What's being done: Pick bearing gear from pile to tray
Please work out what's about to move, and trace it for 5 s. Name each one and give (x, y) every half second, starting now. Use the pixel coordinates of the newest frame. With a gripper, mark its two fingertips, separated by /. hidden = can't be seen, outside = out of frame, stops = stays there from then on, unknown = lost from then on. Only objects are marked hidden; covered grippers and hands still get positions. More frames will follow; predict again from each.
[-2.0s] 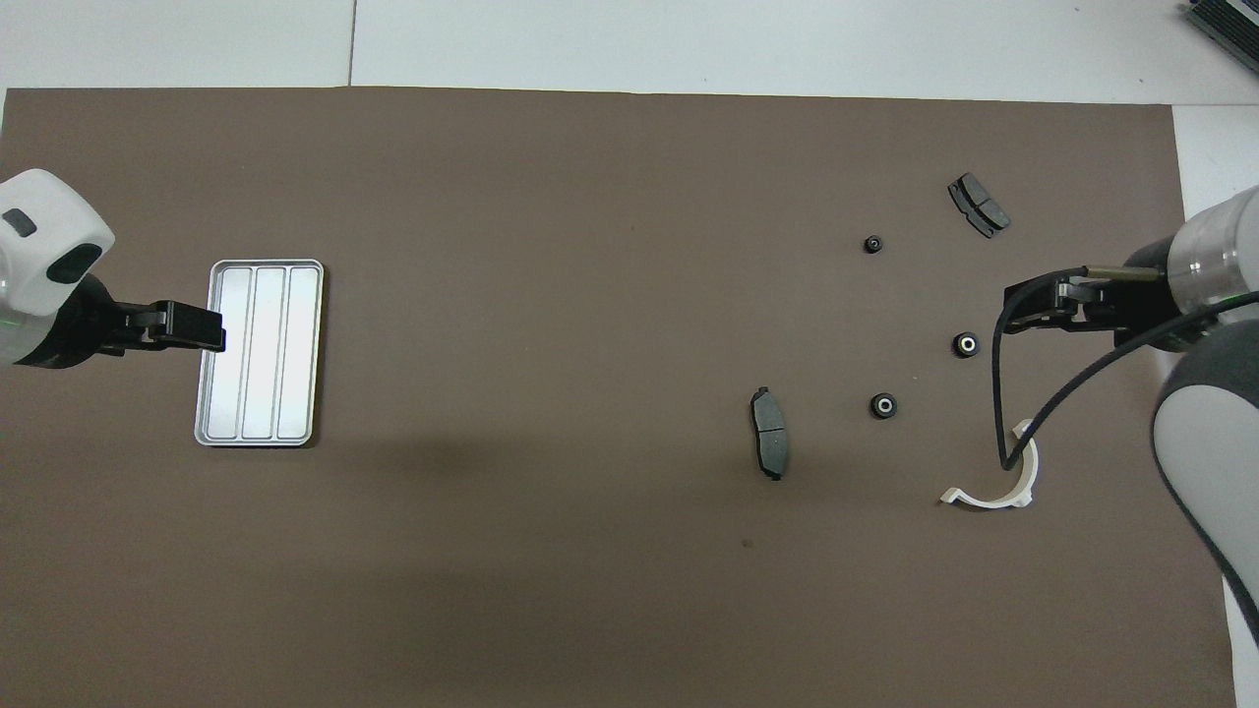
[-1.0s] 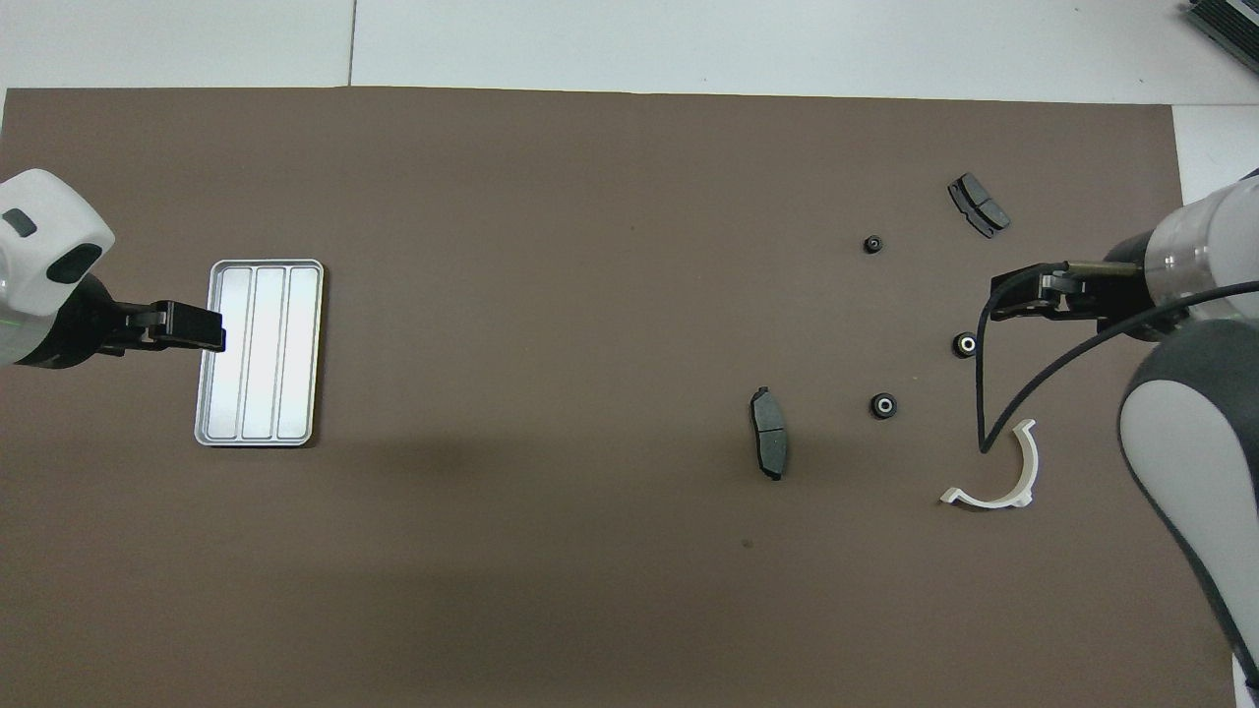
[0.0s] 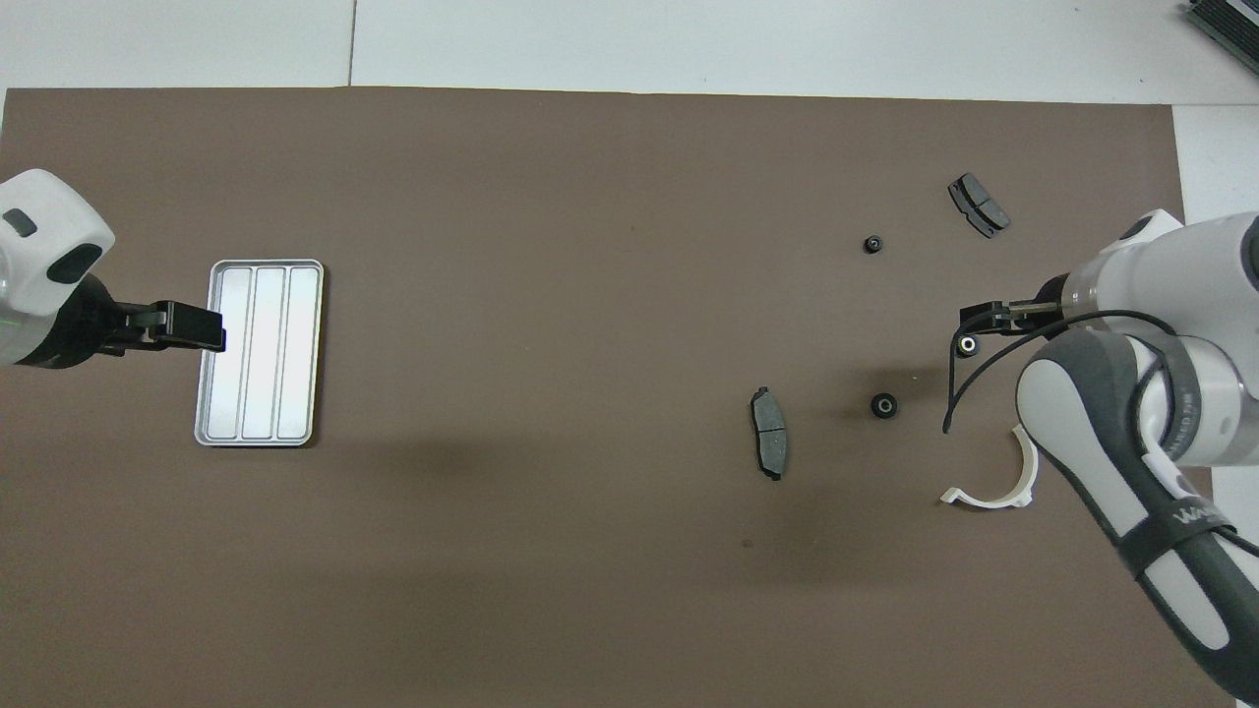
robot's left gripper: (213, 337)/(118, 342) (213, 337)/(118, 342) (213, 337)/(118, 342) (213, 337)/(118, 342) (213, 337)/(118, 342) (214, 338)/(118, 342) (215, 338)/(119, 342) (216, 339)/(120, 343) (217, 340)/(122, 345) (217, 328)/(123, 333) (335, 312)/(245, 321)
robot's right gripper: (1029, 328)/(956, 329) (1008, 329)/(940, 330) (1000, 332)/(934, 333) (998, 339)/(941, 342) (980, 344)/(953, 345) (966, 326)/(941, 328) (878, 310)/(852, 310) (763, 321)/(736, 317) (637, 347)/(611, 340) (588, 357)/(564, 349) (615, 364)/(553, 345)

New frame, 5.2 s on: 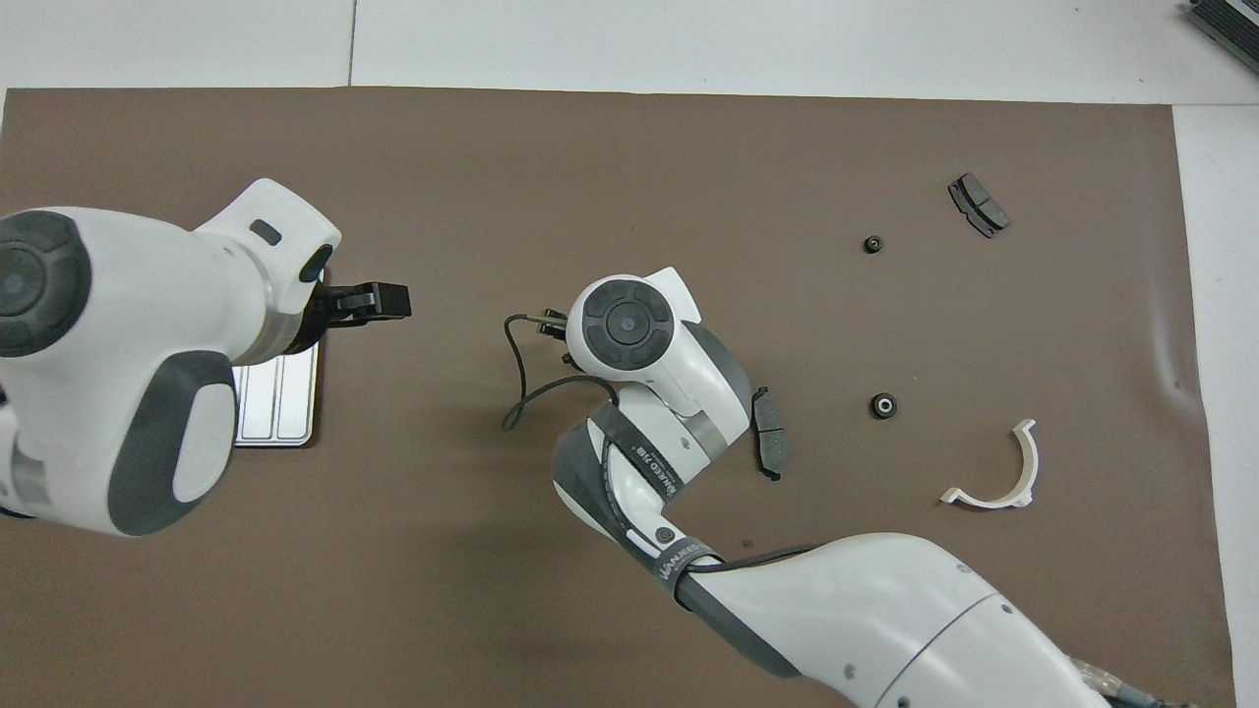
black bearing gear: hidden (582, 358) (582, 358) hidden hidden hidden hidden hidden (318, 269) (256, 293) (248, 297)
robot's left gripper: (398, 303)/(313, 315) (516, 291)/(440, 307) (596, 314)/(528, 326) (608, 340)/(541, 346) (612, 360)/(557, 362) (598, 365)/(568, 366) (587, 359)/(564, 360) (436, 267)/(413, 271) (290, 274)/(266, 275) (252, 304)/(225, 302) (280, 281)/(224, 277)
robot's right gripper: (634, 350)/(568, 331) (769, 332)/(699, 321) (890, 337)/(818, 336) (928, 358)/(857, 358) (919, 387)/(851, 387) (917, 398)/(850, 399) (917, 400)/(849, 400) (916, 400)/(850, 400) (904, 402)/(856, 402) (888, 401)/(863, 401) (829, 361)/(804, 359)

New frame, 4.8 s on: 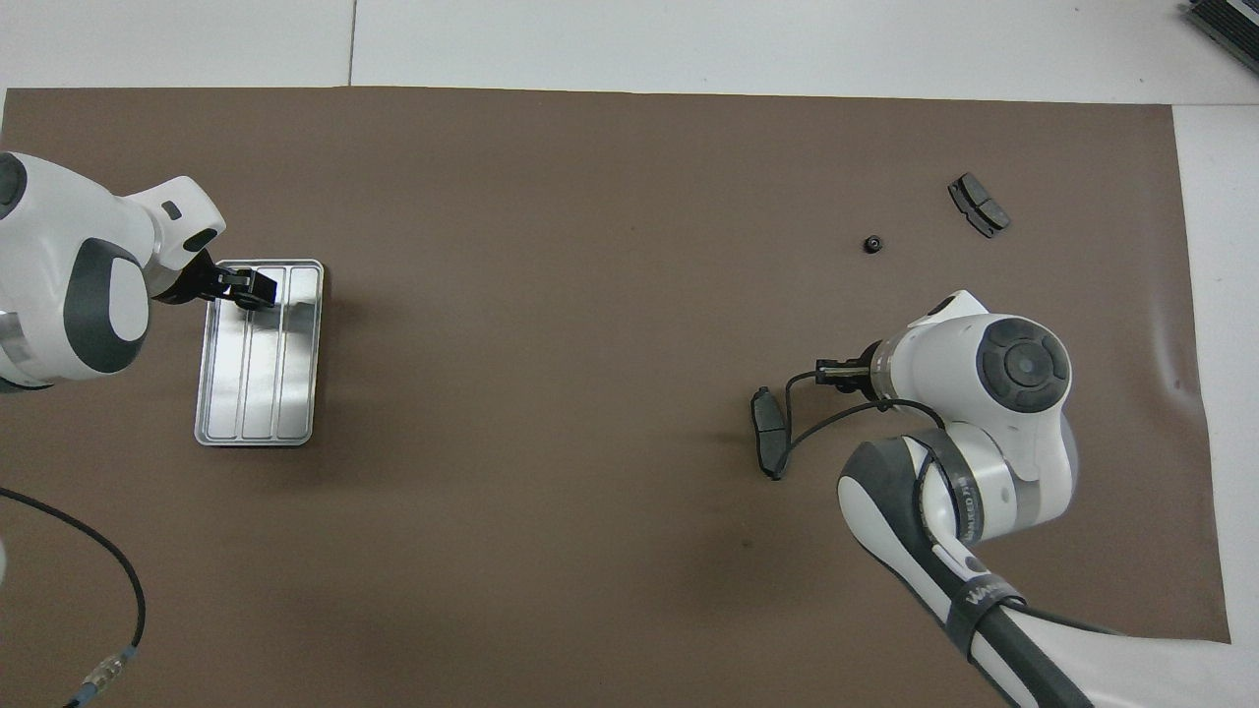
robot's left gripper: (265, 295)/(211, 290) (341, 268)/(279, 271) (395, 266)/(325, 275) (425, 253)/(356, 270) (449, 225)/(383, 253) (565, 241)/(504, 264) (603, 283)/(544, 295) (607, 327)/(560, 330) (613, 343)/(573, 343) (609, 348)/(577, 348) (604, 349)/(580, 349)
robot's right gripper: (858, 378)/(833, 377) (757, 329)/(730, 325) (636, 325)/(611, 318) (602, 343)/(578, 336) (643, 335)/(578, 317) (743, 273)/(675, 261) (860, 235)/(790, 233) (916, 234)/(848, 236) (915, 244)/(850, 245) (907, 246)/(849, 245) (897, 245)/(852, 245)

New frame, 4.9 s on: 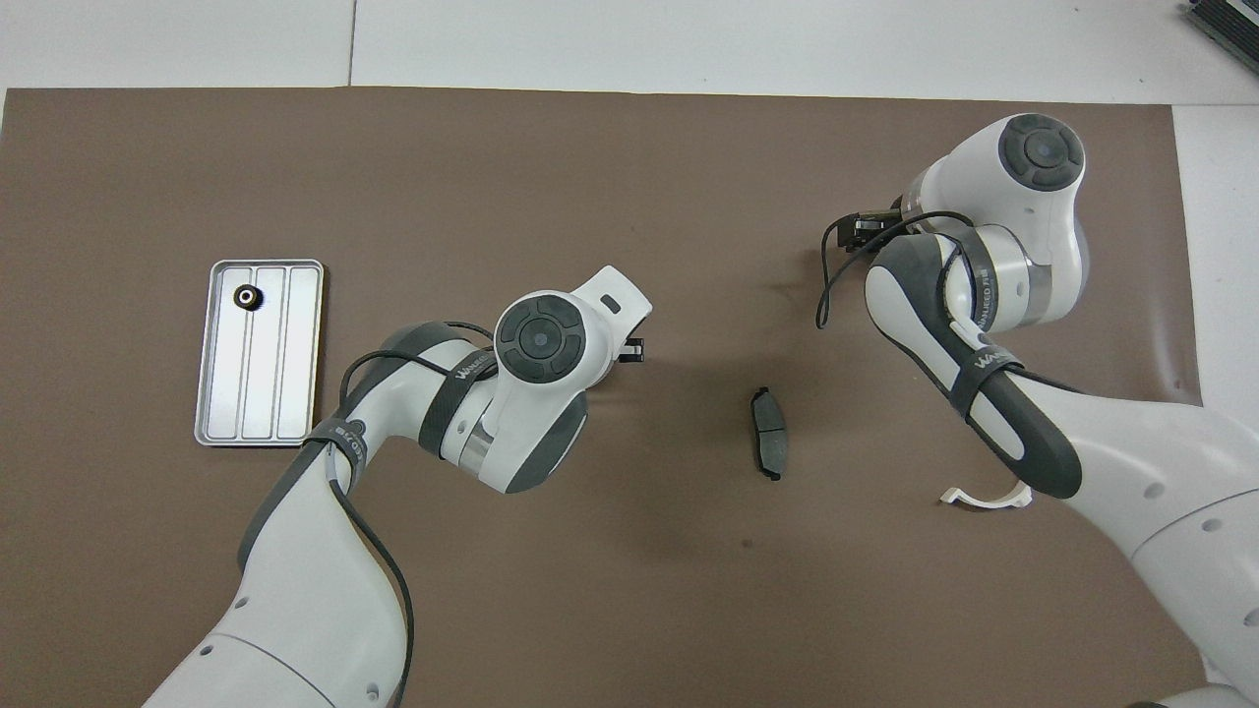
black bearing gear: hidden hidden hidden hidden (273, 344) (283, 374) (285, 376) hidden (285, 376) stops
robot's left gripper: (605, 349)/(580, 349) (580, 320)/(555, 321) (398, 254)/(372, 256) (275, 315)/(250, 312) (282, 365)/(249, 359) (316, 315)/(263, 313) (441, 263)/(389, 276) (550, 250)/(506, 266) (614, 305)/(574, 314) (610, 346)/(578, 349) (610, 355)/(582, 357)
robot's right gripper: (897, 246)/(852, 246) (890, 244)/(857, 243) (873, 234)/(856, 234) (779, 250)/(761, 248) (666, 303)/(648, 298) (609, 348)/(592, 344) (637, 354)/(582, 340) (767, 311)/(692, 300) (895, 289)/(812, 285) (1016, 279)/(921, 275) (1075, 282)/(971, 277)

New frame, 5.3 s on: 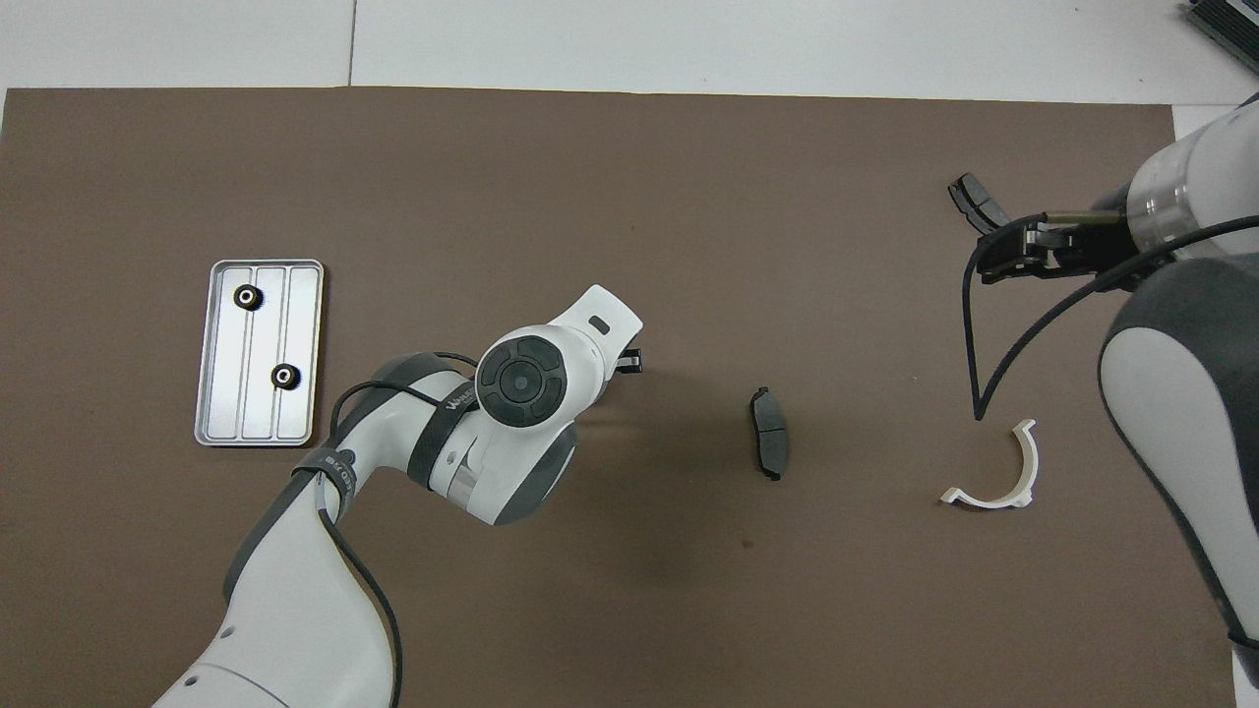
robot's left gripper: (608, 355)/(581, 357) (603, 357)/(585, 359) (602, 357)/(584, 358) (540, 304)/(521, 307) (337, 275)/(318, 276) (221, 344)/(203, 340) (239, 366)/(187, 355) (228, 330)/(147, 325) (156, 331)/(54, 332) (146, 333)/(41, 334) (180, 303)/(76, 300)
robot's right gripper: (1096, 279)/(990, 272) (1098, 279)/(991, 276) (1143, 304)/(1031, 300) (1154, 319)/(1045, 316) (1135, 329)/(1028, 328) stops

